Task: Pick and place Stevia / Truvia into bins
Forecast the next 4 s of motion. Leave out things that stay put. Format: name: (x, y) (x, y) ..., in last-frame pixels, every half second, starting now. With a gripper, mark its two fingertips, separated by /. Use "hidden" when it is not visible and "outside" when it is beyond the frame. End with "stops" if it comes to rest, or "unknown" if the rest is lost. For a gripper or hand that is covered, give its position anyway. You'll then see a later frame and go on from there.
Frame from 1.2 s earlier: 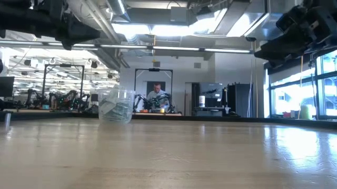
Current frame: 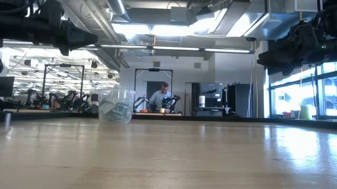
robot's left gripper: (98, 42)/(98, 40) (97, 51)/(98, 50) (96, 59)/(96, 58) (96, 58)/(97, 57) (97, 58)/(97, 57) (94, 68)/(95, 67) stops

